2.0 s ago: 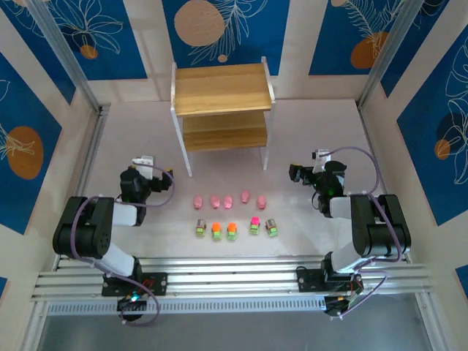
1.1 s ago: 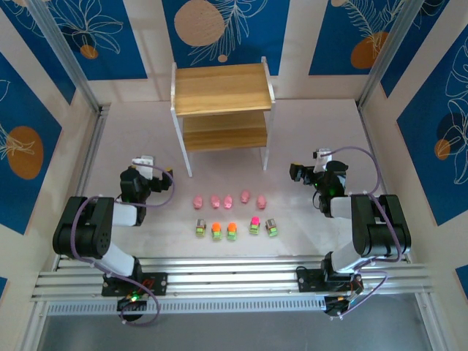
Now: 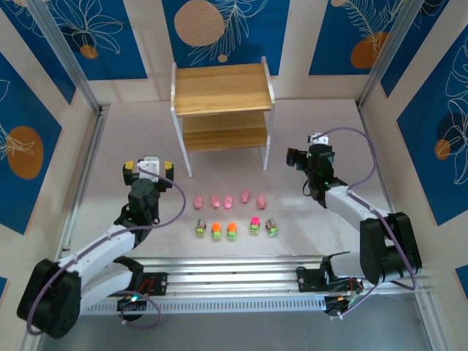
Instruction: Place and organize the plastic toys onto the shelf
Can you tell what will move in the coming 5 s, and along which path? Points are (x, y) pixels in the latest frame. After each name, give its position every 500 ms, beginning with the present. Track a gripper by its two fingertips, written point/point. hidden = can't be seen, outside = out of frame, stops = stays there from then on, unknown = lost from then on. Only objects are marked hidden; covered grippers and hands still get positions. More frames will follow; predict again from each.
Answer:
robot's left gripper: (134, 162)/(164, 162) (136, 179)/(166, 177) (151, 195)/(180, 199) (154, 197)/(182, 202) stops
robot's right gripper: (295, 150)/(321, 152) (280, 174)/(308, 176) (271, 208)/(297, 205) (271, 224)/(289, 221) (266, 227)/(281, 225) (267, 225)/(279, 224) (268, 226)/(278, 224) (268, 226)/(277, 224) (269, 225)/(274, 224) (265, 226)/(278, 223) (265, 230)/(278, 227)

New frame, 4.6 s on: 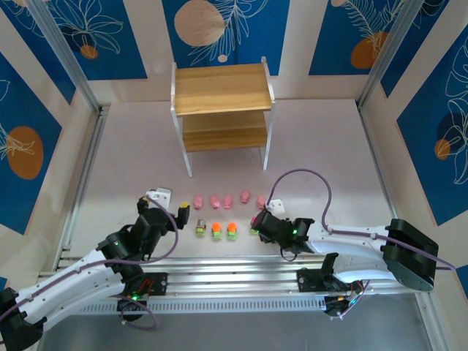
robot's left gripper: (156, 197)/(184, 203) (157, 197)/(184, 203) (158, 197)/(185, 203) (158, 197)/(185, 203) (158, 197)/(185, 203) (159, 197)/(186, 204) (166, 197)/(192, 206) stops
robot's right gripper: (265, 227)/(278, 224) (266, 230)/(279, 228) (267, 230)/(278, 228) (268, 230)/(278, 228) (269, 232)/(277, 231) (275, 230)/(281, 229) (269, 201)/(275, 200) (256, 166)/(261, 165) (250, 149)/(255, 149) (253, 143)/(258, 142) (252, 140)/(257, 140)

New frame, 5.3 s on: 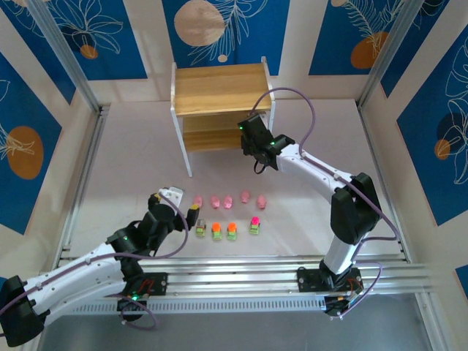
robot's left gripper: (167, 196)/(194, 205) (167, 196)/(194, 205) (167, 196)/(194, 205) (167, 196)/(194, 205) (169, 195)/(196, 205) (179, 200)/(202, 213) stops
robot's right gripper: (253, 140)/(258, 139) (250, 140)/(259, 139) (247, 141)/(258, 140) (249, 144)/(260, 144) (249, 165)/(261, 165) (251, 199)/(264, 199) (250, 217)/(263, 217) (250, 224)/(263, 225) stops

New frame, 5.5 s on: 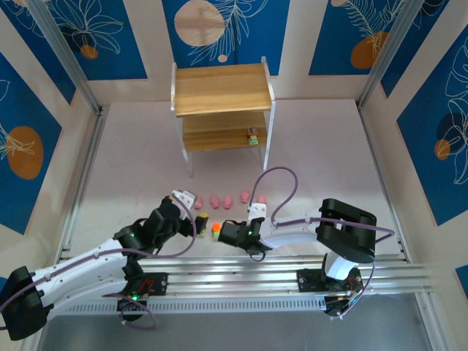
robot's right gripper: (250, 226)/(260, 227) (250, 226)/(260, 228) (252, 227)/(259, 228) (255, 227)/(262, 228) (252, 209)/(258, 209) (247, 184)/(254, 183) (238, 159)/(245, 158) (237, 145)/(243, 144) (237, 141)/(243, 140) stops

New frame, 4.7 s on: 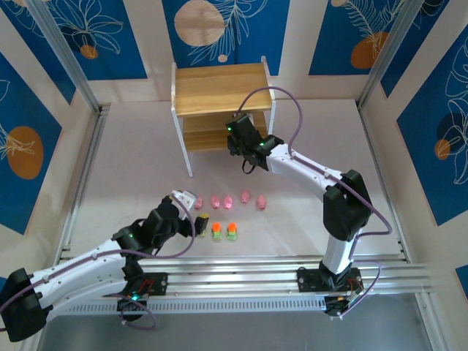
robot's left gripper: (182, 200)/(205, 214) (182, 200)/(205, 214) (182, 200)/(205, 214) (181, 200)/(204, 214) (179, 198)/(203, 212) (178, 199)/(201, 211) (178, 204)/(201, 214) (174, 211)/(199, 216) (175, 217)/(201, 221) (183, 221)/(206, 223) (186, 225)/(207, 227)
robot's right gripper: (237, 139)/(243, 139) (240, 138)/(246, 138) (240, 138)/(248, 138) (239, 138)/(249, 137) (239, 137)/(250, 137) (244, 150)/(255, 149) (263, 181)/(274, 180) (271, 205)/(283, 203) (276, 211)/(289, 209) stops

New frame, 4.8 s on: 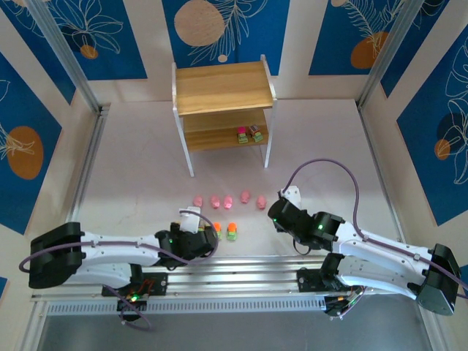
green and grey toy truck: (200, 227) (200, 227) (200, 227) (200, 227) (200, 227) (200, 227) (200, 224) (198, 217) (205, 194) (215, 161) hidden
robot's left gripper: (184, 224)/(207, 226) (188, 226)/(207, 229) (193, 228)/(209, 230) (195, 229)/(208, 231) (196, 230)/(206, 231) (197, 227)/(203, 228) (197, 224)/(203, 225) (194, 220)/(199, 222) (200, 197)/(206, 198) (211, 169)/(217, 170) (221, 152)/(226, 153)

